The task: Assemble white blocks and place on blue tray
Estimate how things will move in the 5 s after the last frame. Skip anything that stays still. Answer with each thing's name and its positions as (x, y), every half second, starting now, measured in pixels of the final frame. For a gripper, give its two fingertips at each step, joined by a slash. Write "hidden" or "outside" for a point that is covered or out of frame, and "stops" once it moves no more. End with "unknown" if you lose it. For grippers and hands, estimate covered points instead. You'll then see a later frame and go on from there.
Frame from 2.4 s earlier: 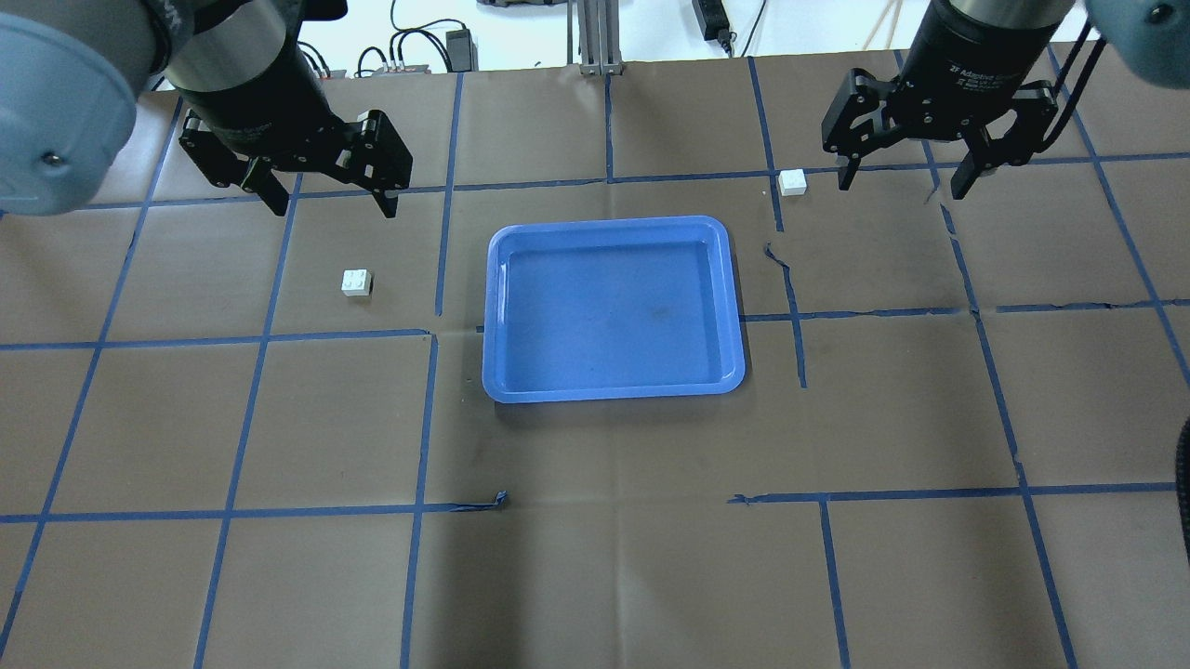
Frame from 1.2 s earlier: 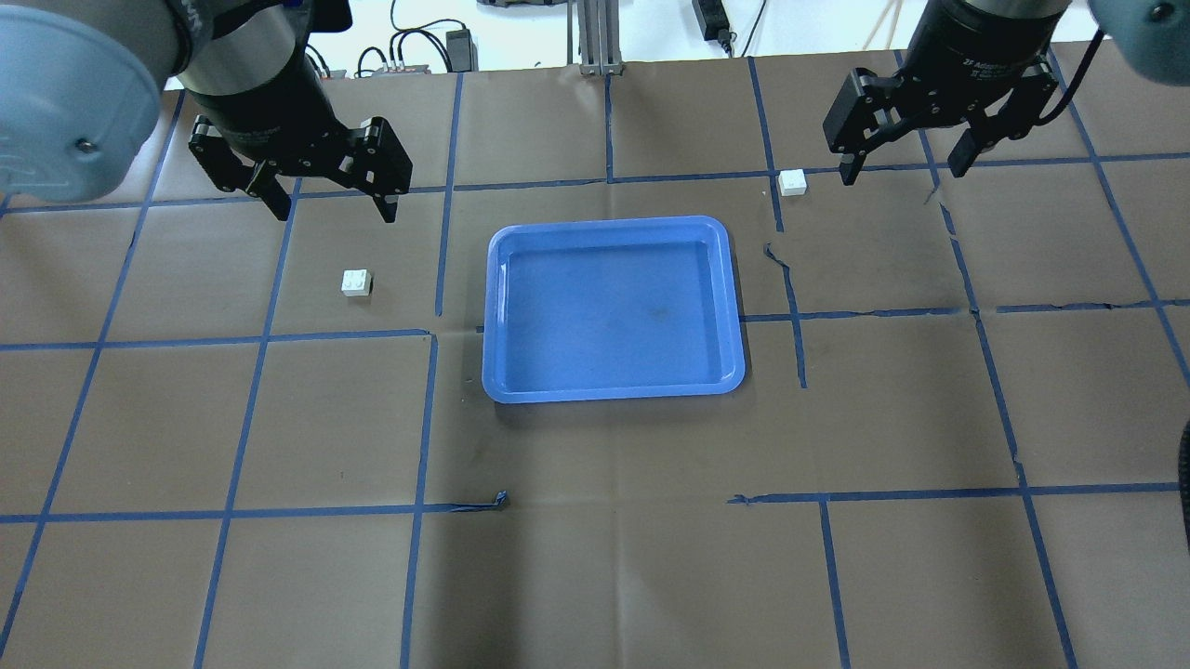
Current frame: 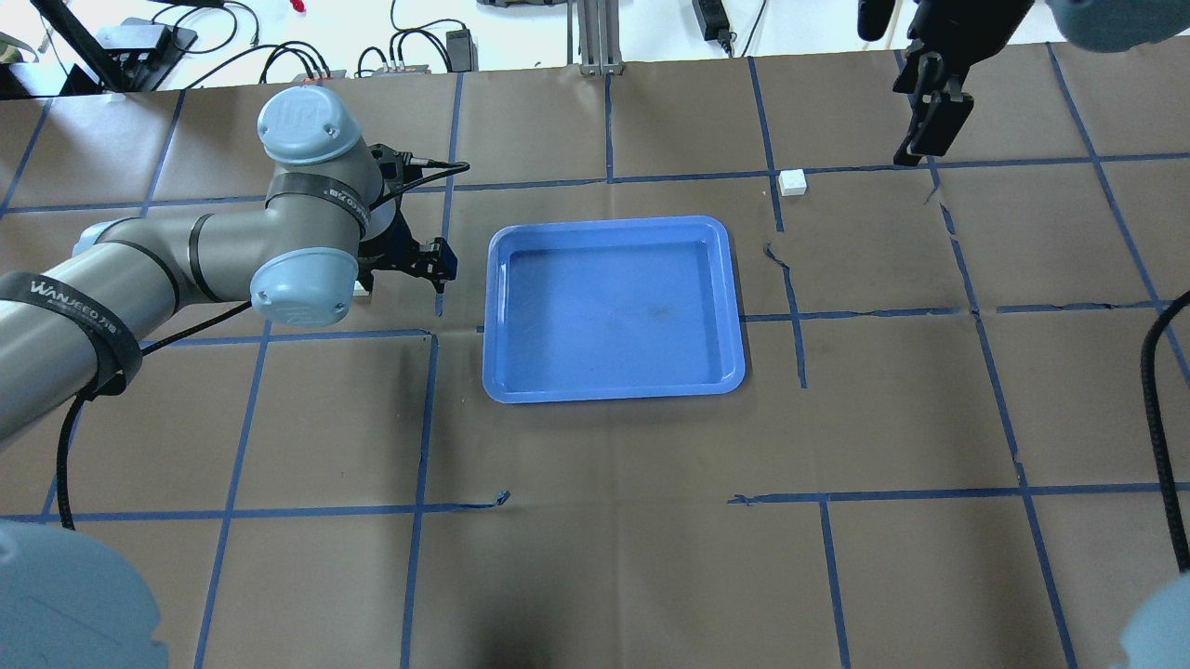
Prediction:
white block: (357, 282) (357, 282) (357, 282) (357, 282) (356, 280) (351, 269) hidden (533, 285) (553, 305) (561, 315) (563, 319)
robot's left gripper: (369, 284)/(433, 285) (303, 282)/(366, 283) (311, 276)/(371, 276) (326, 283)/(379, 284) (340, 286)/(370, 287) (349, 269)/(371, 272) (447, 255)/(464, 269) (522, 278)/(530, 299) (549, 301)/(554, 323) (553, 309)/(557, 331) (555, 312)/(560, 335)
robot's right gripper: (903, 157)/(902, 90) (902, 89)/(886, 31) (852, 97)/(834, 45) (841, 137)/(825, 91) (824, 170)/(810, 124) (815, 185)/(803, 137) (806, 195)/(794, 147) (803, 200)/(791, 155) (798, 196)/(790, 167) (796, 190)/(791, 172) (800, 172)/(796, 154)

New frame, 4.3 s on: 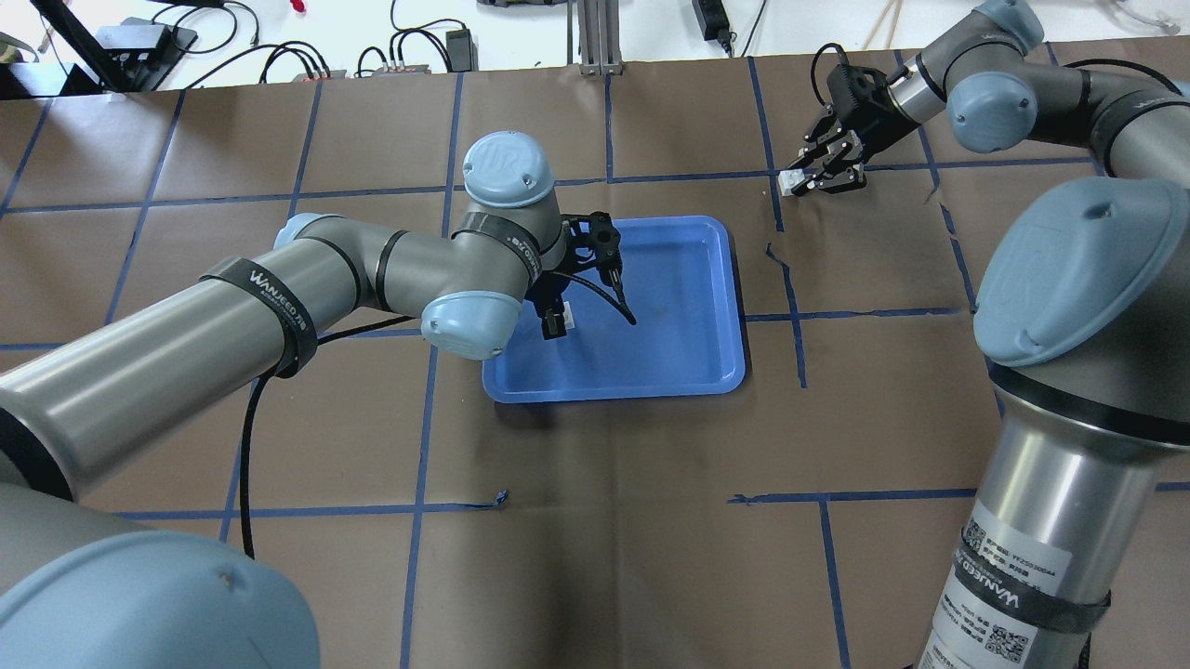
white block: (792, 182) (794, 170) (806, 144) (805, 153) (790, 176) (722, 220) (645, 278) (614, 309) (607, 316) (601, 315) (594, 314)
robot's left gripper: (552, 308)/(557, 329) (555, 312)/(559, 333) (559, 306)/(565, 335) (564, 266)/(575, 316) (538, 210)/(554, 267) (436, 177)/(483, 230) (352, 201)/(430, 222) (322, 220)/(408, 231) (311, 219)/(398, 228) stops
robot's right gripper: (796, 192)/(791, 172) (798, 180)/(793, 161) (807, 154)/(805, 135) (806, 164)/(804, 144) (792, 188)/(791, 167) (725, 231)/(725, 209) (636, 292)/(638, 269) (610, 327)/(612, 304) (607, 330)/(609, 307) (600, 325)/(603, 303) (592, 326)/(595, 304)

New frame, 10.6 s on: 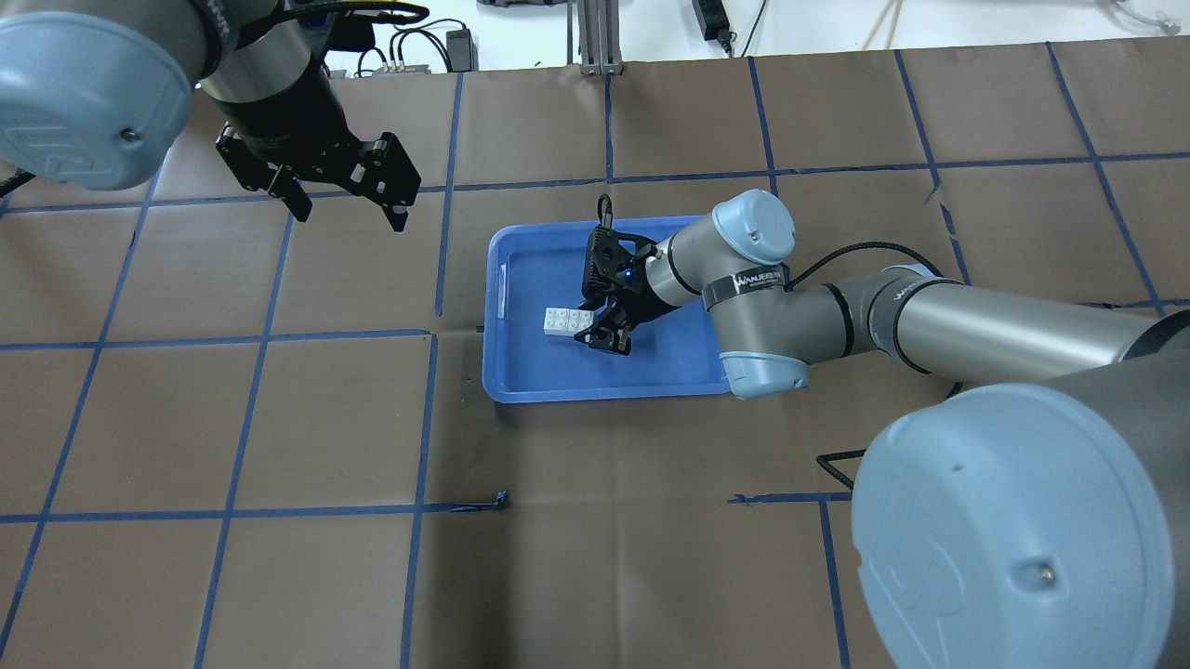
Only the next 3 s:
robot's left gripper: (311, 215)/(398, 224) (310, 214)/(397, 223) (301, 195)/(391, 203) (284, 197)/(380, 206) (291, 221)/(389, 235) (297, 227)/(396, 242) (285, 219)/(389, 223)
robot's right gripper: (581, 337)/(584, 311) (581, 343)/(586, 303) (597, 330)/(606, 273) (657, 288)/(683, 236) (737, 235)/(797, 201) (792, 211)/(881, 197) (836, 205)/(937, 198)

